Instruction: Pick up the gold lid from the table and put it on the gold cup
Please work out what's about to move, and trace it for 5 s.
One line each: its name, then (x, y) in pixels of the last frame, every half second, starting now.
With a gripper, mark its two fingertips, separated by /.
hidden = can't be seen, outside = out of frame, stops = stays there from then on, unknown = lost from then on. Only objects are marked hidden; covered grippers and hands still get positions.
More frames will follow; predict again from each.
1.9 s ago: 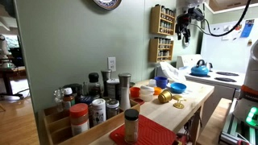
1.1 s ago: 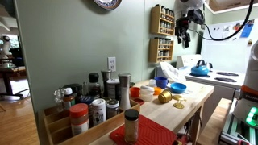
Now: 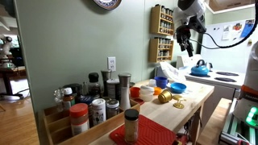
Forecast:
gripper: (191, 57)/(184, 51) (178, 74)/(172, 69) (171, 83)/(166, 80) (171, 90)/(166, 87) (169, 93)/(164, 90) (168, 95)/(166, 94) (168, 94)/(168, 93) (169, 93)/(168, 94) (169, 93)/(169, 94) (171, 96)/(171, 96) (172, 97)/(171, 99)

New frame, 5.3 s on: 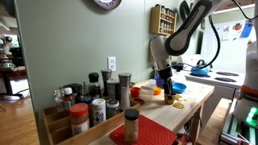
gripper: (172, 96)/(170, 99) (169, 92)/(167, 97) (168, 94)/(167, 96) (167, 94)/(167, 94) (166, 93)/(165, 93) (166, 89)/(163, 91) (170, 81)/(165, 83) (180, 86)/(176, 88) (184, 90)/(180, 93) (181, 92)/(177, 95) (180, 94)/(176, 97)

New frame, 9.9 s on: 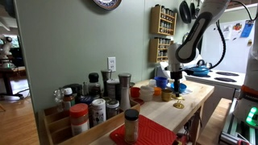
gold lid: (177, 98) (177, 98) (177, 98) (177, 98) (177, 98) (177, 97) (177, 96) (177, 93) (177, 89) stops
gripper: (178, 93)/(178, 97) (179, 94)/(178, 99) (178, 95)/(178, 100) (177, 95)/(176, 99) (177, 95)/(176, 99) (177, 95)/(176, 99) (177, 94)/(176, 97) (177, 91)/(175, 95) (178, 87)/(176, 91) (177, 85)/(177, 88) (177, 85)/(177, 89)

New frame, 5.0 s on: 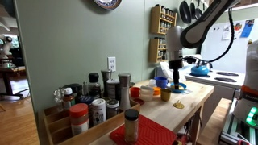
gold lid: (178, 87) (174, 86) (171, 88) (168, 89) (167, 89) stops
gripper: (177, 85)/(177, 89) (173, 84)/(173, 88) (169, 85)/(170, 89) (168, 87)/(168, 90) (167, 87)/(167, 91) stops

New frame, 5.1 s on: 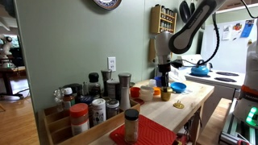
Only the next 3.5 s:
gripper: (167, 87)/(165, 91) (167, 87)/(165, 92) (167, 88)/(165, 92) (167, 88)/(165, 92) (167, 88)/(165, 92) (167, 87)/(165, 92) (166, 86)/(164, 91) (171, 77)/(170, 80)

